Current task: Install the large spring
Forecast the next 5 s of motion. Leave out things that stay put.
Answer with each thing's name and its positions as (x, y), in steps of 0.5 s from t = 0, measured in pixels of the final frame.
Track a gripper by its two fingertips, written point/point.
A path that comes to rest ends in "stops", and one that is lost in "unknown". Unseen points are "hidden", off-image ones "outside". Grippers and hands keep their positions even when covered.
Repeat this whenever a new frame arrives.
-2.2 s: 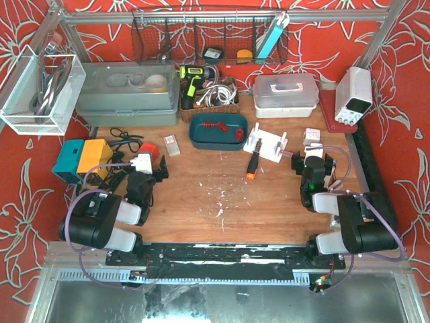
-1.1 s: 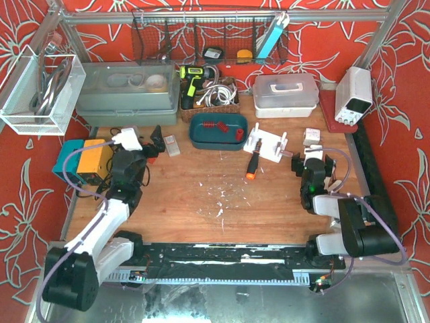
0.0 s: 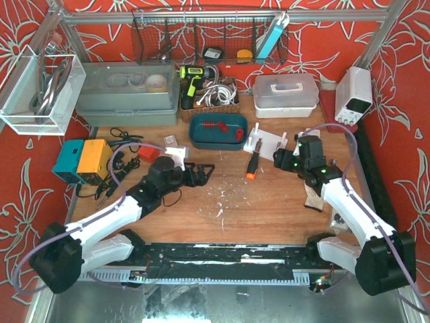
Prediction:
black and orange screwdriver: (253, 161) (253, 161) (254, 162) (255, 163) (260, 163) (277, 162) (297, 173) (298, 178) stops
left gripper: (198, 164)/(214, 166) (204, 173)/(220, 175) (203, 176)/(219, 177) (203, 176)/(218, 177) (203, 176)/(218, 177) (203, 176)/(218, 177) (203, 176)/(218, 177) (203, 176)/(218, 177) (203, 174)/(221, 179) stops
right gripper: (276, 152)/(294, 149) (258, 157)/(274, 157) (250, 160)/(264, 161) (251, 162)/(259, 163) (256, 163)/(264, 164) (273, 161)/(281, 162) (293, 172)/(301, 173) (294, 176)/(303, 178) (291, 164)/(305, 166) (288, 152)/(302, 156) (286, 148)/(292, 159)

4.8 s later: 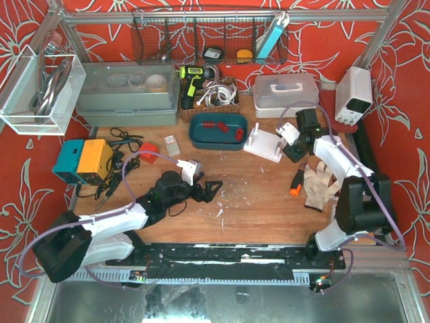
small pale pink stick: (286, 153) (286, 153) (286, 153) (286, 153) (286, 151) (286, 145) hidden hidden hidden (298, 151) hidden
left gripper: (204, 173)/(223, 182) (203, 172)/(222, 181) (203, 173)/(222, 181) (203, 173)/(222, 181) (203, 173)/(222, 181) (202, 172)/(221, 180) (201, 170)/(220, 178) (199, 170)/(218, 177) (198, 170)/(217, 177) (196, 167)/(215, 172) (209, 150)/(221, 151)
right gripper: (286, 148)/(294, 159) (287, 149)/(290, 158) (285, 149)/(287, 157) (285, 150)/(286, 157) (285, 149)/(286, 155) (287, 144)/(289, 151) (292, 142)/(294, 148) (286, 145)/(290, 150) (287, 151)/(294, 156) (287, 142)/(294, 148) (276, 145)/(282, 141)

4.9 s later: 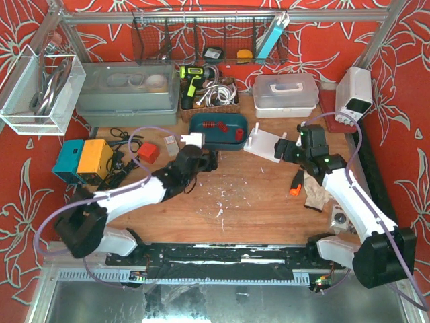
large red spring: (239, 135) hidden hidden hidden hidden hidden hidden hidden (230, 118) (236, 125) (241, 124)
left gripper: (206, 152)/(218, 153) (228, 136)/(238, 140) (234, 132)/(243, 138) (235, 132)/(243, 138) (235, 132)/(242, 138) (236, 132)/(242, 137) (236, 133)/(242, 137) (235, 131)/(241, 136) (227, 117)/(233, 122) (232, 124)/(238, 128) (236, 123)/(242, 128)
right gripper: (275, 145)/(282, 141) (277, 150)/(283, 146) (278, 149)/(285, 145) (279, 149)/(286, 145) (280, 149)/(286, 145) (281, 148)/(287, 144) (281, 148)/(288, 144) (281, 149)/(288, 145) (278, 144)/(287, 140) (258, 134)/(260, 119) (244, 131)/(246, 111)

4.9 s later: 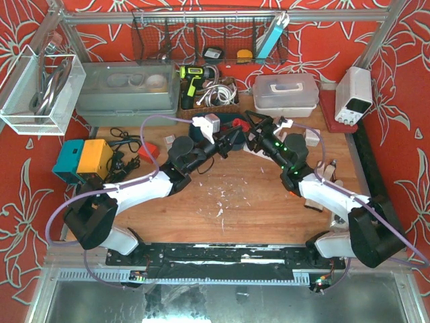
large red spring: (241, 124) (241, 122) (241, 121) (239, 120) (240, 120) (250, 123) (257, 125) hidden hidden hidden hidden
left gripper: (236, 123)/(242, 128) (236, 122)/(241, 127) (236, 121)/(242, 125) (235, 121)/(241, 125) (232, 122)/(239, 127) (215, 135)/(232, 140) (204, 153)/(224, 156) (203, 164)/(222, 167) stops
right gripper: (245, 132)/(246, 111) (244, 129)/(247, 108) (244, 128)/(247, 108) (243, 126)/(245, 108) (244, 123)/(246, 110) (255, 125)/(255, 113) (267, 126)/(269, 118) (276, 130)/(283, 126) (278, 133)/(285, 131) stops

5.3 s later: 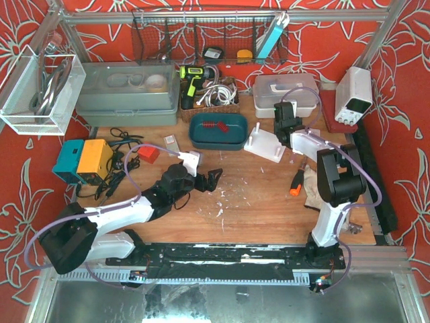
large red spring: (222, 127) (222, 127) (222, 127) (222, 127) (222, 127) hidden hidden hidden hidden hidden (226, 137)
left gripper: (202, 165)/(222, 169) (201, 164)/(221, 168) (201, 156)/(219, 159) (207, 136)/(220, 139) (215, 124)/(225, 131) (220, 124)/(228, 131) (220, 124)/(228, 130) (220, 124)/(226, 129) (218, 125)/(223, 130) (217, 127)/(222, 132) (223, 136)/(229, 140)
right gripper: (280, 136)/(288, 135) (279, 133)/(290, 132) (274, 133)/(289, 131) (270, 144)/(285, 141) (271, 149)/(286, 150) (273, 148)/(288, 150) (275, 148)/(289, 151) (277, 148)/(291, 151) (276, 148)/(290, 151) (275, 148)/(289, 151) (267, 150)/(281, 150)

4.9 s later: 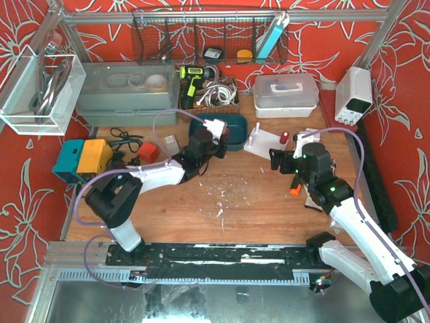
large red spring: (225, 134) (230, 157) (236, 160) (239, 158) (239, 159) hidden hidden hidden hidden hidden (257, 129)
left gripper: (222, 133)/(228, 137) (228, 156)/(234, 161) (234, 158)/(239, 163) (234, 155)/(241, 163) (227, 154)/(242, 166) (216, 162)/(236, 173) (209, 163)/(229, 171) (208, 162)/(228, 170) stops
right gripper: (270, 150)/(284, 151) (250, 147)/(264, 143) (237, 156)/(247, 148) (238, 160)/(241, 152) (243, 157)/(245, 150) (259, 139)/(264, 134) (261, 126)/(266, 123) (255, 123)/(261, 121) (254, 123)/(263, 121) (254, 122)/(265, 120) (254, 121)/(267, 120)

